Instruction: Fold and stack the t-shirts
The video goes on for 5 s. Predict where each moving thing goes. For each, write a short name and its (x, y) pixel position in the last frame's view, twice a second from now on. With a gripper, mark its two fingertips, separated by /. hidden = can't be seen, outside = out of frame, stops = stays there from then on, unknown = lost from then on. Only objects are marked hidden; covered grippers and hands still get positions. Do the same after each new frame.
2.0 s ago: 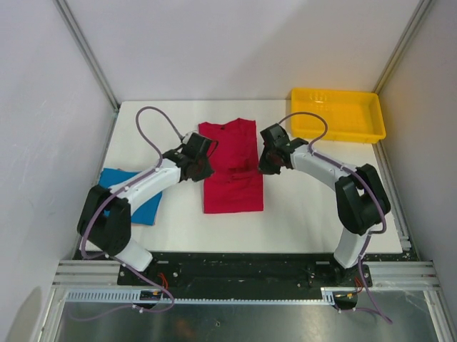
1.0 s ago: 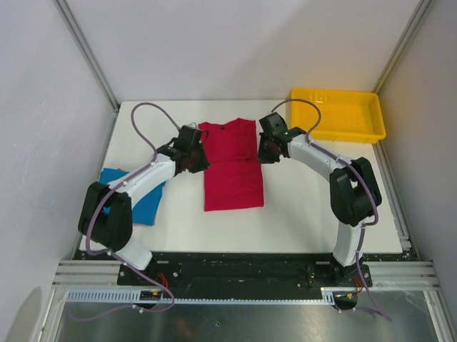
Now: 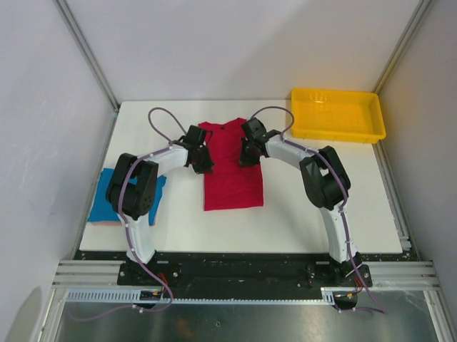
robot's left gripper: (212, 171)/(212, 171) (207, 171)/(208, 171) (199, 205)/(205, 203) (199, 208)/(203, 206) (200, 208)/(202, 206) (200, 207)/(202, 206) (200, 207)/(202, 206) (200, 207)/(202, 206) (197, 209)/(201, 207) (197, 210)/(202, 207) (199, 208)/(205, 205)
robot's right gripper: (241, 166)/(241, 166) (228, 163)/(228, 163) (226, 167)/(226, 167) (229, 163)/(229, 163) (255, 194)/(255, 194) (259, 204)/(259, 204) (258, 200)/(261, 201) (257, 203)/(262, 205) (258, 204)/(258, 204) stops

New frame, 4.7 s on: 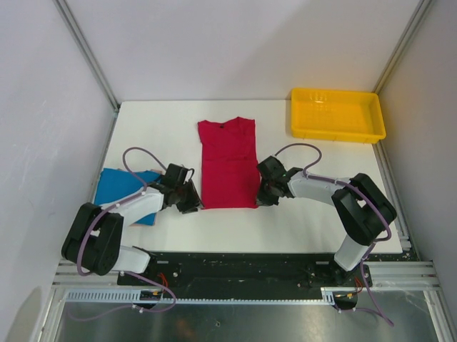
red t-shirt: (229, 164) (229, 164) (228, 165) (227, 169) (227, 178) (226, 176) (226, 165) (225, 158) (224, 155) stops
robot's left gripper: (198, 209)/(204, 206) (201, 206)/(205, 204) (203, 205)/(203, 205) (202, 214)/(202, 214) (200, 228)/(200, 228) (196, 183)/(196, 183) (195, 154)/(195, 154) (195, 142)/(195, 142) (183, 140)/(193, 133) (198, 138)/(198, 138) (198, 141)/(198, 141)
robot's right gripper: (258, 204)/(258, 204) (257, 204)/(257, 204) (256, 203)/(256, 203) (259, 212)/(259, 212) (260, 220)/(260, 220) (258, 180)/(258, 180) (250, 145)/(250, 145) (247, 135)/(247, 135) (248, 124)/(254, 126) (237, 128)/(237, 128) (236, 133)/(236, 134)

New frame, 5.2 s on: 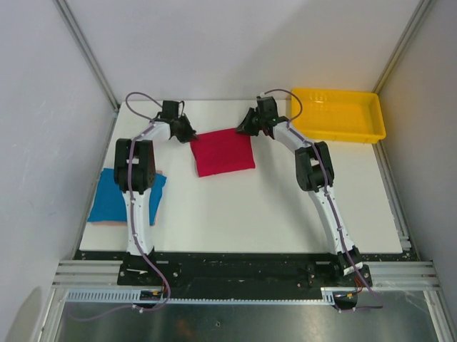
red t-shirt: (223, 152) (223, 152) (223, 152) (223, 152) (223, 152) (223, 152) (223, 151) (223, 151) (224, 153) (232, 161) (247, 170)
robot's left gripper: (197, 138)/(197, 138) (187, 140)/(194, 135) (198, 174)/(201, 173) (197, 178)/(201, 177) (198, 178)/(201, 177) (200, 176)/(200, 176) (199, 176)/(199, 176) (196, 174)/(196, 174) (196, 177)/(196, 177) (197, 188)/(204, 186) (165, 173)/(175, 169)
robot's right gripper: (238, 131)/(238, 131) (242, 130)/(246, 132) (255, 160)/(260, 162) (254, 162)/(258, 163) (252, 164)/(257, 165) (251, 164)/(255, 165) (251, 165)/(251, 165) (254, 165)/(254, 165) (255, 166)/(255, 166) (263, 176)/(263, 176) (284, 185)/(284, 185)

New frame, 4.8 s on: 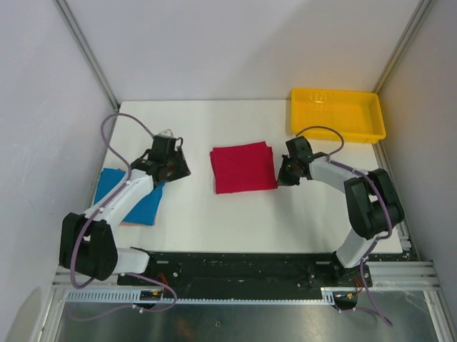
red t-shirt: (244, 168) (252, 173) (255, 175) (256, 177) (259, 179) (263, 181) stops
folded blue t-shirt: (126, 196) (126, 196) (126, 196) (129, 195) (146, 185) (167, 170) (179, 161) stops
folded pink t-shirt: (126, 198) (126, 198) (126, 198) (129, 197) (146, 187) (167, 172) (179, 163) stops
robot's left gripper: (179, 175)/(188, 172) (160, 161)/(168, 159) (158, 171)/(164, 170) (162, 171)/(162, 171) (178, 167)/(178, 167) (202, 139)/(202, 139) (202, 131)/(209, 129) (209, 124)/(220, 121) (217, 176)/(228, 174) (218, 196)/(229, 194) (226, 202)/(237, 199)
robot's right gripper: (278, 183)/(278, 183) (287, 193)/(287, 193) (287, 195)/(287, 195) (288, 196)/(288, 196) (292, 198)/(292, 198) (297, 200)/(297, 200) (296, 198)/(305, 202) (294, 162)/(307, 170) (287, 157)/(300, 164) (285, 159)/(294, 163) (289, 164)/(289, 165)

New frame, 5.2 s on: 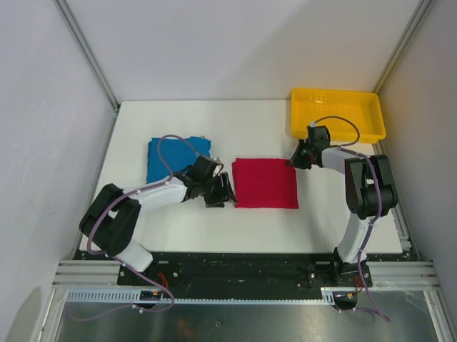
red t-shirt: (266, 183) (265, 184) (265, 184) (264, 184) (263, 183) (260, 172) (255, 158) (226, 146) (202, 142) (186, 143) (180, 149)
robot's left gripper: (225, 205)/(237, 202) (229, 207)/(238, 204) (232, 208)/(239, 206) (237, 207)/(239, 207) (238, 200)/(238, 200) (242, 188)/(242, 188) (232, 167)/(232, 167) (201, 152)/(201, 152) (171, 151)/(171, 151) (156, 154)/(156, 154) (151, 156)/(151, 156)
robot's right gripper: (289, 165)/(289, 165) (288, 165)/(288, 165) (288, 165)/(288, 165) (288, 166)/(288, 166) (284, 156)/(284, 156) (276, 157)/(276, 157) (268, 136)/(268, 136) (240, 121)/(240, 121) (209, 118)/(209, 118) (198, 119)/(198, 119) (194, 119)/(194, 119)

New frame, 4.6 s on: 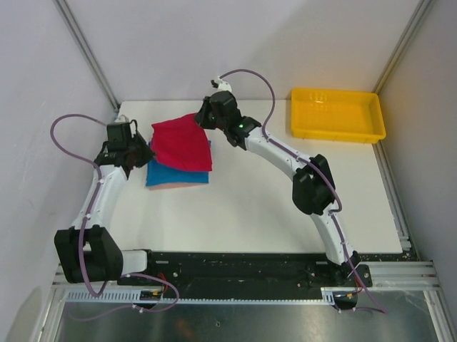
red t-shirt: (181, 143) (180, 152) (179, 155) (179, 155) (178, 156) (161, 163) (136, 171) (129, 170) stops
folded blue t-shirt: (179, 161) (179, 161) (179, 161) (179, 161) (177, 161) (160, 168) (135, 177) (128, 176) stops
folded pink t-shirt: (179, 163) (179, 163) (179, 163) (179, 163) (177, 164) (160, 170) (138, 180) hidden hidden (127, 177) (127, 177)
robot's left gripper: (154, 154)/(154, 154) (150, 157)/(150, 157) (135, 170)/(147, 160) (197, 139)/(212, 136) (212, 151)/(226, 149) (193, 163)/(208, 160) (166, 179)/(181, 174) (165, 168)/(179, 163) (176, 160)/(193, 156) (202, 163)/(224, 164) (201, 164)/(223, 165)
robot's right gripper: (197, 118)/(197, 118) (192, 119)/(193, 119) (218, 119)/(232, 124) (247, 135)/(261, 142) (264, 139)/(278, 147) (259, 144)/(273, 151) (256, 150)/(270, 157) (255, 150)/(269, 157) (256, 152)/(271, 158) (263, 155)/(284, 161) (271, 160)/(293, 166)

